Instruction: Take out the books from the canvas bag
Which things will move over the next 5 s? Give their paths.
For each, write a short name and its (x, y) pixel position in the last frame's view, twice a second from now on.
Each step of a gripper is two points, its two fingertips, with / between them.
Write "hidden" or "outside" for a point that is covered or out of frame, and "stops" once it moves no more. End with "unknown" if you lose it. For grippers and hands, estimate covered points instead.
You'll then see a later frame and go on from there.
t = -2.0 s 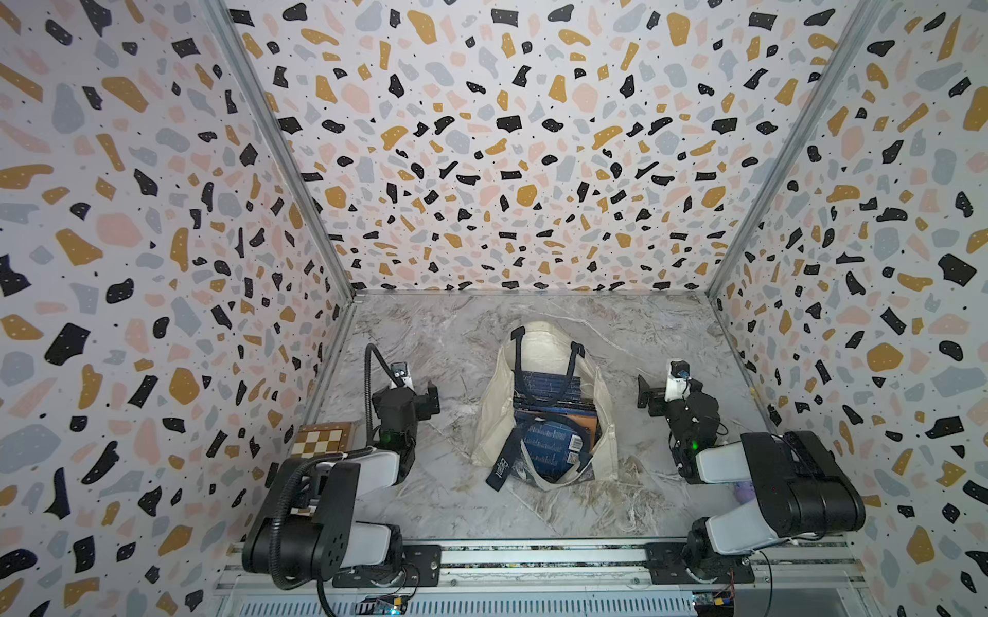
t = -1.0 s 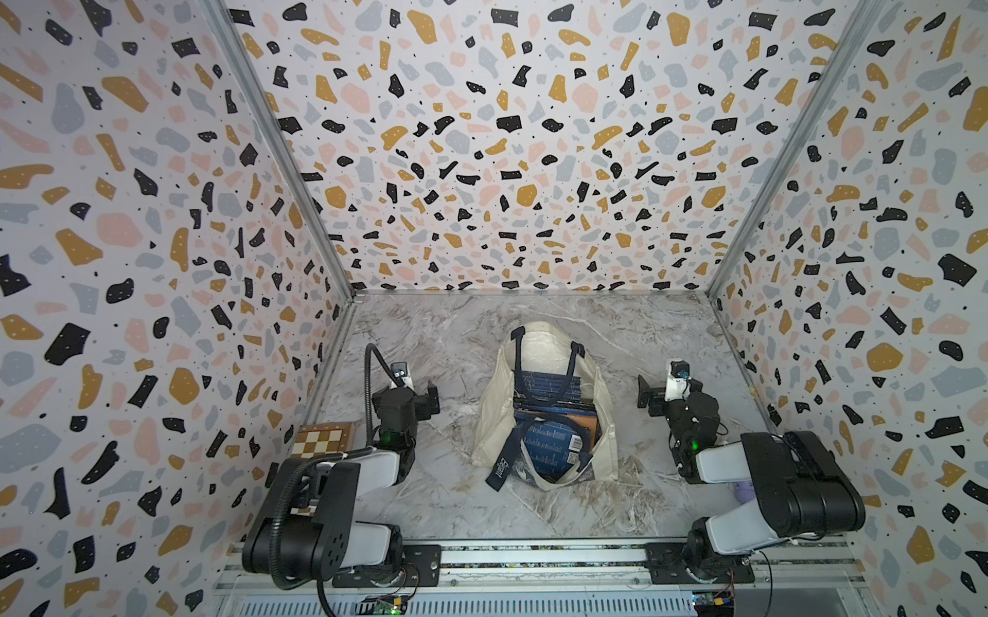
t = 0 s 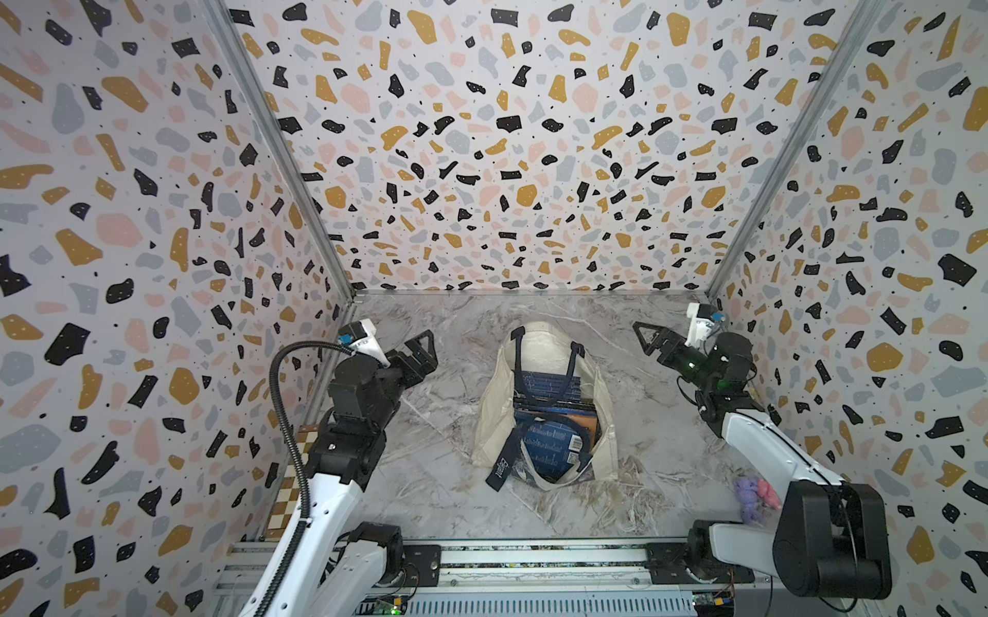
cream canvas tote bag: (545, 410) (545, 410) (545, 410) (545, 410) (545, 410) (543, 401) (540, 390) stops
orange and black book: (559, 421) (559, 421) (558, 421) (558, 420) (557, 419) (555, 402) (553, 379) (553, 375) (553, 375) hidden hidden
robot's left gripper: (398, 351)/(431, 334) (430, 365)/(468, 356) (464, 386)/(507, 388) (472, 390)/(505, 394) (487, 390)/(488, 390) (488, 371)/(490, 371) (495, 313)/(496, 313) (458, 367)/(496, 356) (474, 382)/(512, 367) (488, 382)/(526, 365) (508, 389)/(509, 388)
robot's right gripper: (633, 324)/(650, 334) (596, 335)/(628, 336) (573, 375)/(604, 367) (580, 391)/(599, 386) (587, 390)/(589, 389) (583, 370)/(584, 369) (569, 321)/(570, 321) (569, 325)/(570, 325) (562, 329)/(563, 329) stops

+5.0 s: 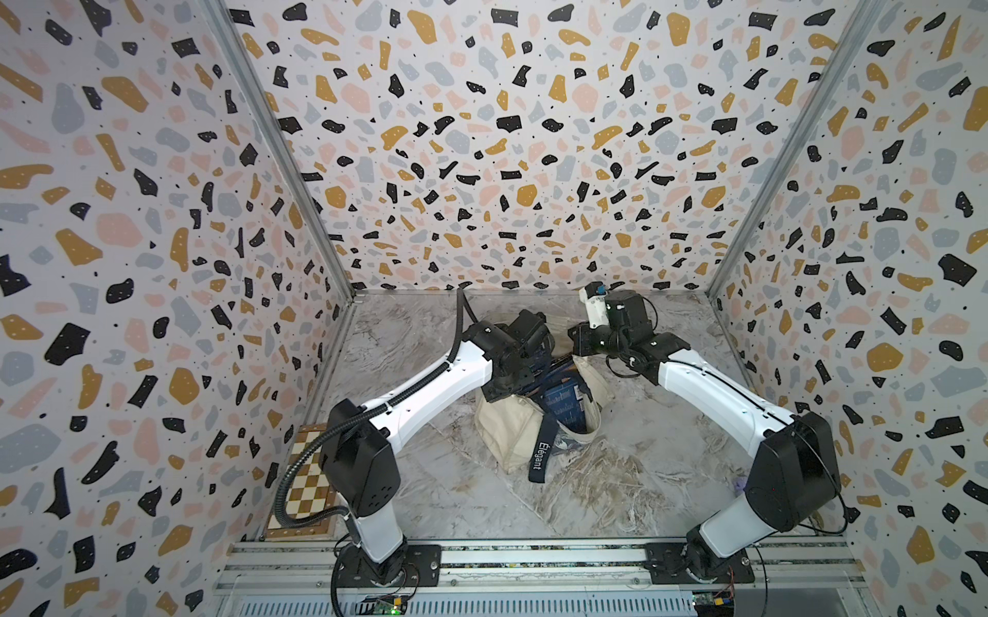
cream canvas tote bag: (540, 390) (530, 359) (530, 372) (533, 392) (525, 378) (528, 373) (531, 375) stops
robot's left gripper: (508, 389)/(509, 388) (492, 358)/(493, 358) (484, 356)/(485, 356) (490, 405)/(491, 405) (499, 393)/(500, 393) (502, 394)/(503, 394) (504, 395)/(505, 395) (501, 395)/(502, 395) (495, 392)/(496, 392) stops
robot's right gripper: (566, 333)/(567, 333) (562, 313)/(563, 313) (570, 337)/(571, 337) (580, 395)/(581, 395) (576, 356)/(578, 356) (578, 373)/(598, 372) (542, 389)/(562, 380) (540, 388)/(560, 381) (540, 424)/(552, 414) (559, 465)/(572, 446) (581, 468)/(598, 451)

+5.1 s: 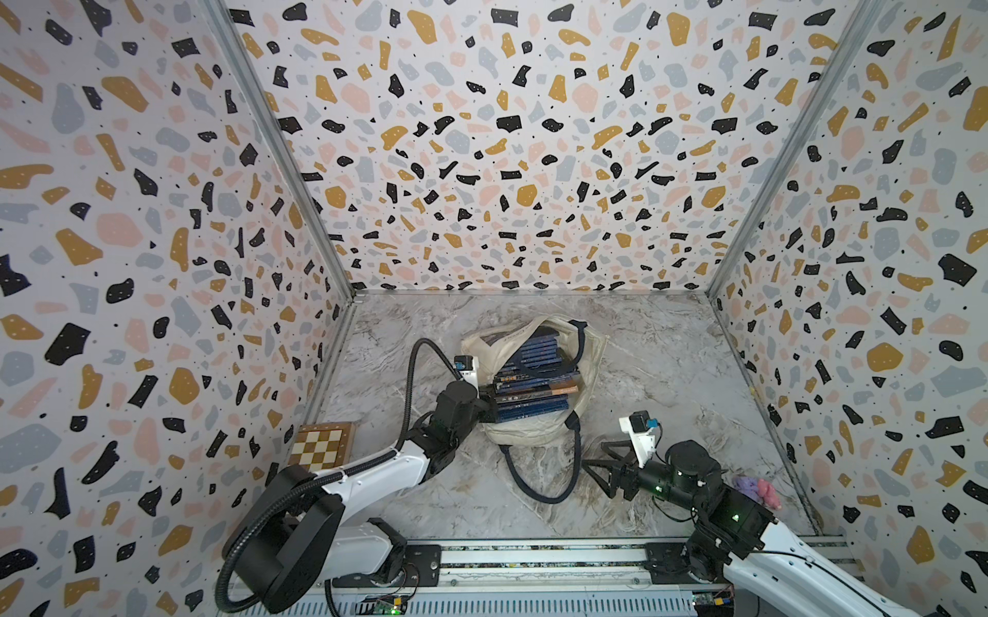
robot's right gripper: (582, 465)/(600, 449) (535, 417)/(557, 413) (567, 366)/(587, 373) (558, 365)/(575, 371) (560, 362)/(566, 363) (567, 363)/(569, 363) (564, 335)/(566, 335) (553, 304)/(555, 304) (553, 298)/(555, 299) (554, 289)/(555, 290) (543, 260)/(544, 262)

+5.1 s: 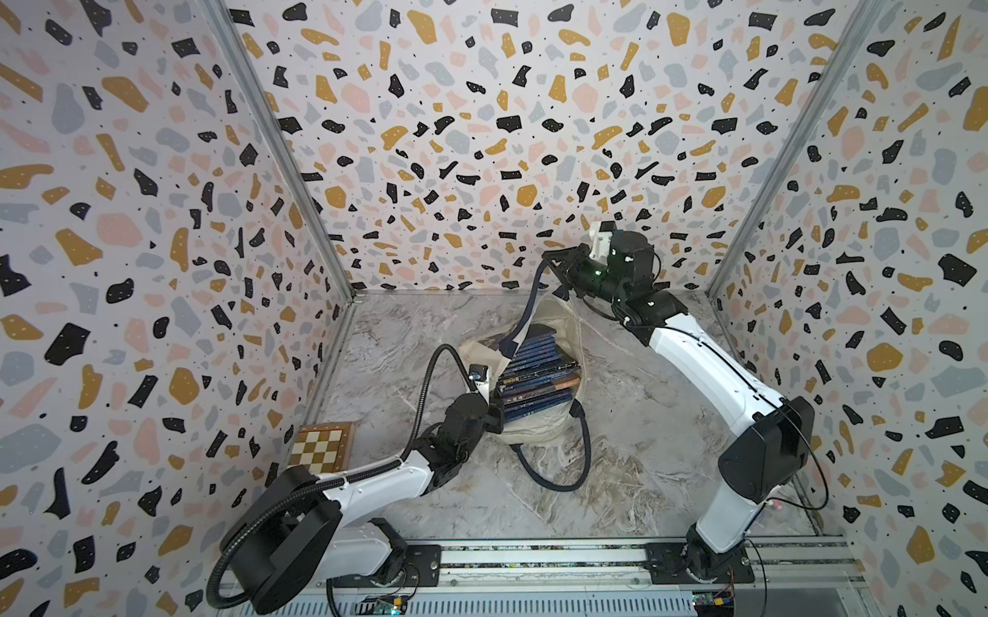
orange and black book: (542, 392) (542, 389) (542, 389) (542, 389) (542, 389) (542, 389) (539, 389) (535, 386) (532, 383) stops
robot's right gripper: (543, 253)/(545, 256) (525, 249)/(530, 253) (521, 266)/(539, 276) (516, 278)/(547, 285) (512, 318)/(542, 314) (535, 401)/(557, 400) (536, 392)/(548, 398) (541, 392)/(552, 399) (536, 382)/(545, 388) (525, 374)/(534, 381) (526, 379)/(530, 382)

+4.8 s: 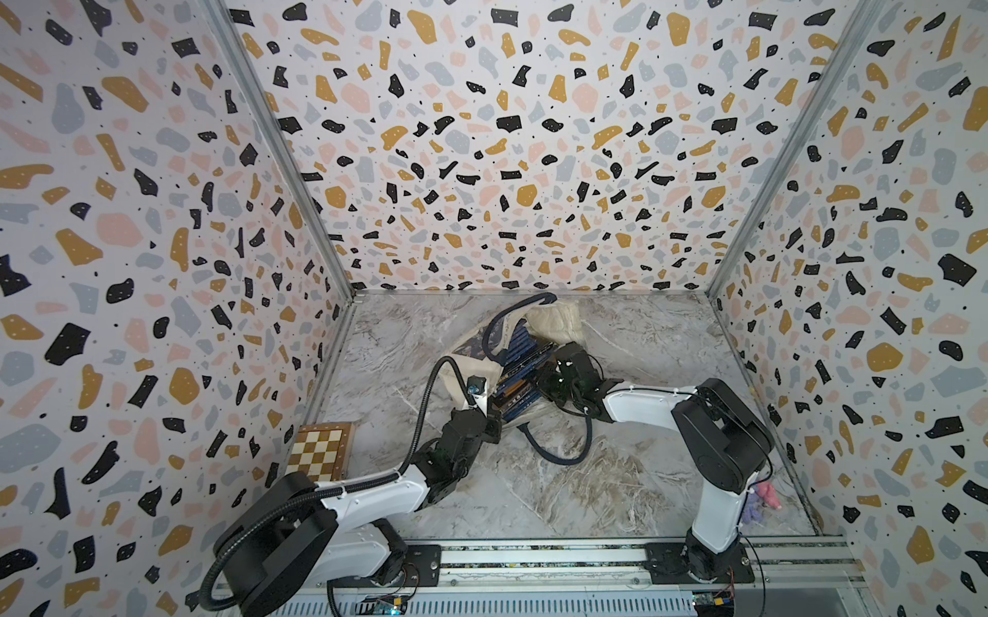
orange and black book: (526, 378) (526, 379) (530, 381) (548, 362) (638, 332) (650, 346) (640, 365) stops
robot's right gripper: (526, 378)/(531, 382) (528, 382)/(533, 385) (539, 385)/(543, 387) (562, 367)/(565, 368) (649, 342)/(652, 345) (657, 355)/(659, 359) (649, 376)/(650, 381) (645, 373)/(646, 380) (640, 360)/(647, 388) (589, 362)/(609, 383) (532, 405)/(555, 416)

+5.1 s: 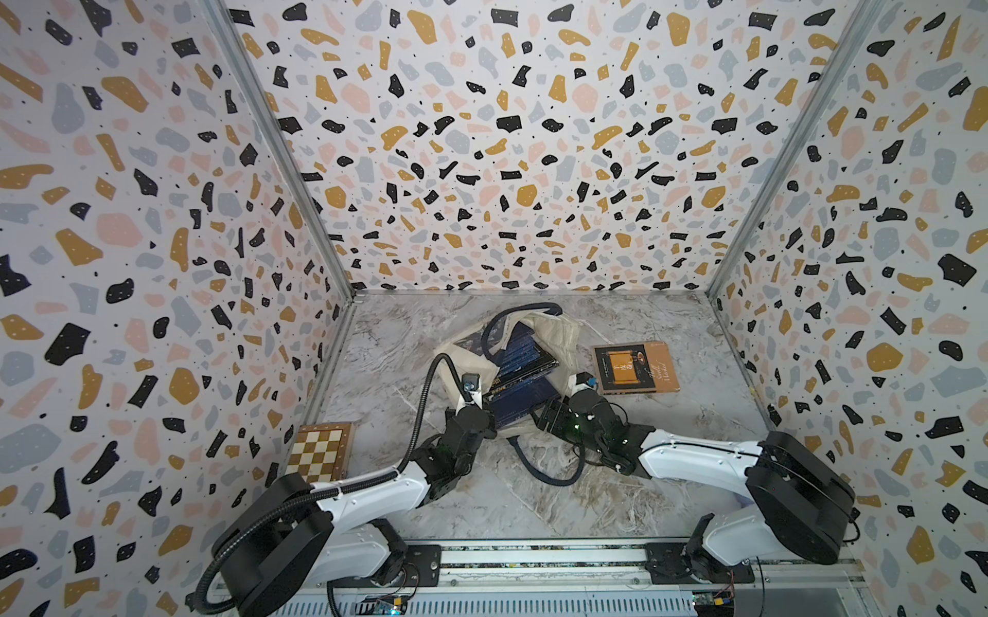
navy book with yellow label: (523, 401) (521, 400) (520, 395) (519, 393) (524, 390) (548, 378) (594, 356) (635, 347) (651, 354) (645, 357) (636, 360)
robot's right gripper: (530, 408)/(552, 419) (522, 404)/(537, 413) (526, 388)/(533, 392) (521, 392)/(526, 396) (528, 395)/(531, 397) (543, 382)/(545, 383) (598, 356)/(600, 358) (646, 349)/(647, 352) (656, 356)/(657, 359) (653, 360)/(654, 363) (643, 364)/(643, 367)

